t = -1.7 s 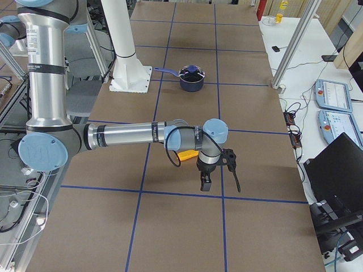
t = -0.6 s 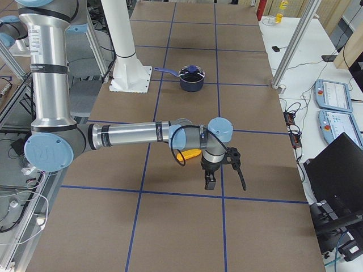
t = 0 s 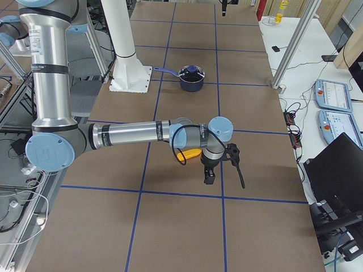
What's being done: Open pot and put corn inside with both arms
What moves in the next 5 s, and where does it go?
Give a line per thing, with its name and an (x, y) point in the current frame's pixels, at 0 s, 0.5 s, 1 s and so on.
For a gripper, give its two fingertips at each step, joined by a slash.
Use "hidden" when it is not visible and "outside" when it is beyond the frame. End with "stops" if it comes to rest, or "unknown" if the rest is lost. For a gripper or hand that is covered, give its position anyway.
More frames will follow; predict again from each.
glass lid with blue knob: (192, 73) (192, 73) (192, 73) (192, 73) (192, 73) (192, 73) (192, 73) (192, 72) (193, 71) (195, 69) (197, 67)
left gripper (near arm): (209, 184)/(210, 177) (207, 176)/(209, 170) (206, 169)/(208, 163) (209, 161)/(209, 156) (212, 154)/(211, 149) (213, 153)/(211, 147) (212, 153)/(210, 147) (211, 153)/(209, 148) (209, 154)/(207, 149) (207, 156)/(204, 150) (204, 156)/(202, 151)
right gripper (far arm): (223, 16)/(223, 14) (215, 35)/(215, 32) (207, 53)/(207, 50) (201, 61)/(201, 57) (194, 68)/(194, 64) (192, 70)/(192, 67) (192, 70)/(192, 68) (193, 70)/(193, 68) (194, 68)/(194, 66) (195, 67)/(195, 64) (197, 65)/(197, 62)

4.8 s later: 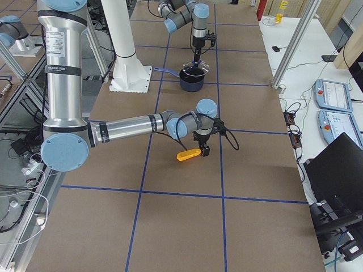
yellow corn cob: (189, 154) (189, 154) (189, 154) (188, 154) (188, 132) (188, 107) (188, 83) (189, 73) (190, 74) (191, 77) (191, 78)
glass lid with blue knob: (196, 68) (198, 65) (201, 62) (203, 59) (207, 54) (210, 48) (214, 43) (215, 41) (215, 40) (214, 39) (211, 39)
left gripper (near arm): (206, 156)/(203, 151) (202, 156)/(199, 151) (198, 156)/(195, 151) (193, 156)/(191, 151) (193, 134)/(191, 129) (194, 110)/(192, 104) (194, 85)/(192, 80) (194, 75)/(192, 70) (194, 72)/(192, 68) stops
right gripper (far arm): (196, 66)/(196, 63) (199, 63)/(199, 61) (201, 60)/(201, 58) (204, 57)/(204, 55) (207, 52)/(207, 50) (210, 46)/(210, 44) (214, 41)/(214, 39) (215, 39)/(215, 36) (215, 38)/(215, 35) (214, 37)/(214, 35) (212, 37)/(212, 35)

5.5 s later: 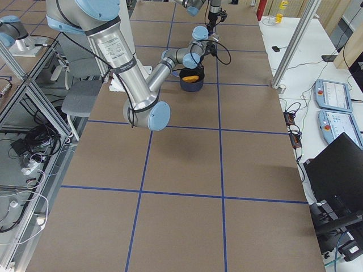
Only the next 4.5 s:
left gripper (near arm): (199, 71)/(197, 66) (199, 71)/(197, 66) (199, 71)/(197, 66) (199, 71)/(197, 66) (204, 75)/(202, 70) (211, 81)/(208, 76) (220, 92)/(218, 87) (230, 104)/(228, 99) (236, 123)/(236, 118) (238, 150)/(238, 143)
right gripper (far arm): (209, 37)/(209, 35) (208, 38)/(208, 36) (208, 39)/(208, 37) (208, 39)/(208, 36) (212, 33)/(212, 30) (215, 27)/(215, 24) (213, 20)/(213, 17) (210, 13)/(211, 10) (209, 9)/(209, 6) (209, 9)/(209, 6)

